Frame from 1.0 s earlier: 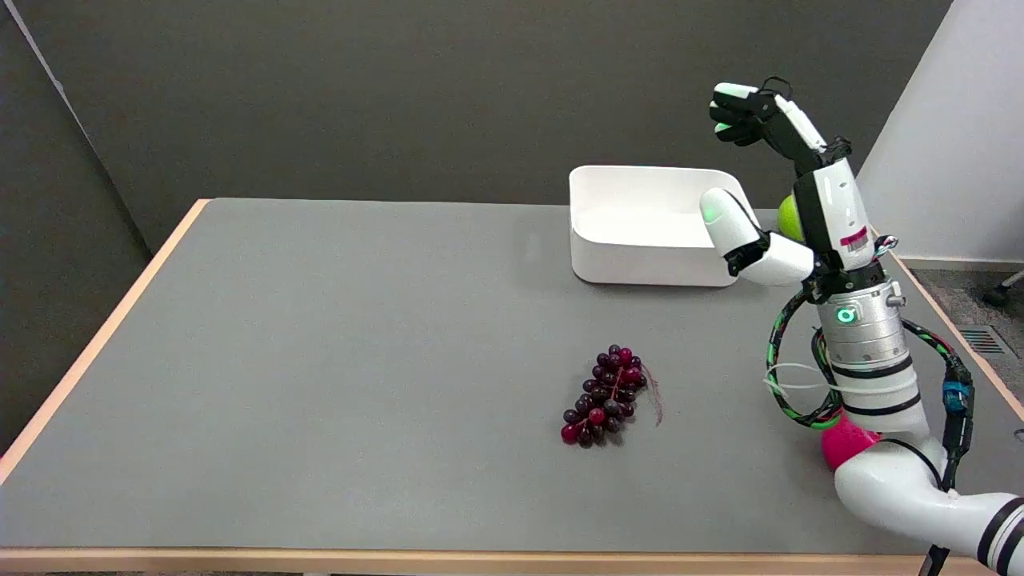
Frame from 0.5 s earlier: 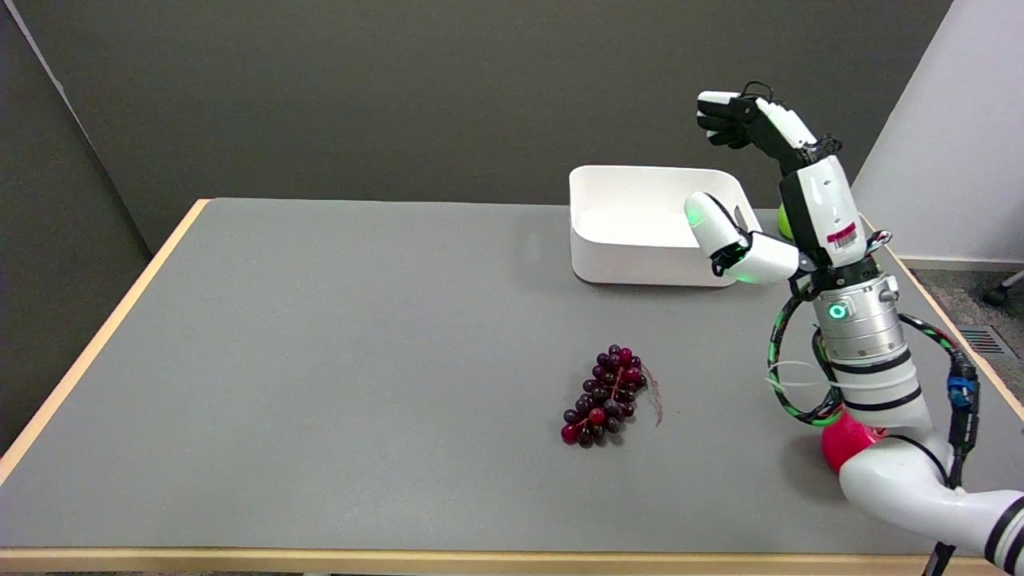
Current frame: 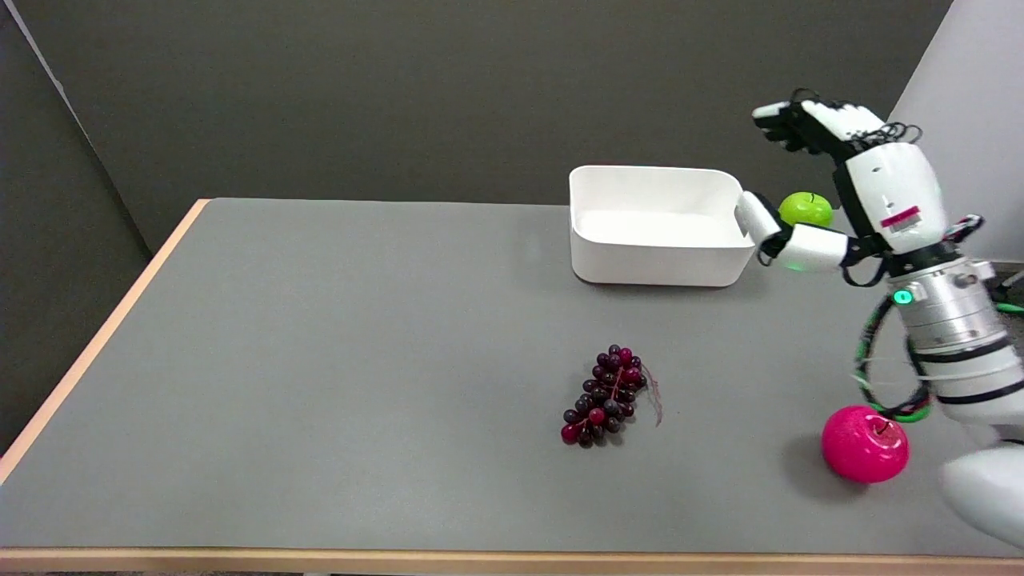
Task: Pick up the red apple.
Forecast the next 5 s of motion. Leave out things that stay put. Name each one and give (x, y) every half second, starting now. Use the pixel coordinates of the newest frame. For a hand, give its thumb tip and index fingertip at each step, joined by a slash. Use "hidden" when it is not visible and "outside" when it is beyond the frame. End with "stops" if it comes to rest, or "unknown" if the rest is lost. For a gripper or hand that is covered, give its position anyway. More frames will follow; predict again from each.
white robot hand: (744, 197)/(755, 114) (809, 256)/(825, 188) (857, 308)/(874, 243) (874, 354)/(890, 282) (876, 399)/(892, 321) (872, 437)/(888, 355) (844, 442)/(858, 366) (832, 443)/(848, 373) (830, 444)/(847, 377) (825, 447)/(843, 383) (816, 454)/(844, 395)

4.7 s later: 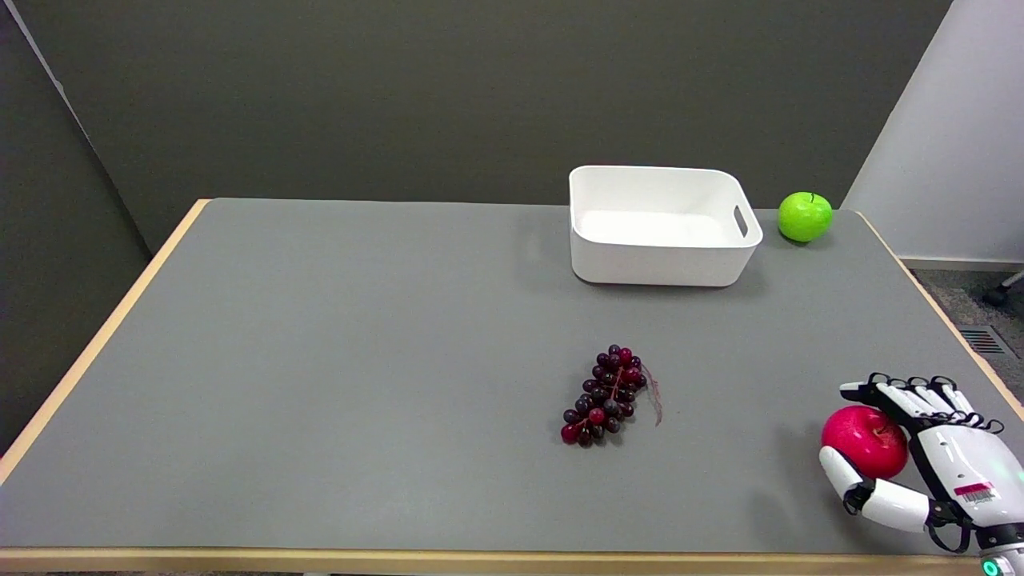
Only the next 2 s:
red apple: (866, 445) (863, 450) (858, 442) (844, 383) (827, 318)
white robot hand: (824, 450)/(842, 389) (810, 458)/(846, 400) (799, 450)/(847, 396) (784, 391)/(835, 336) (768, 330)/(819, 270)

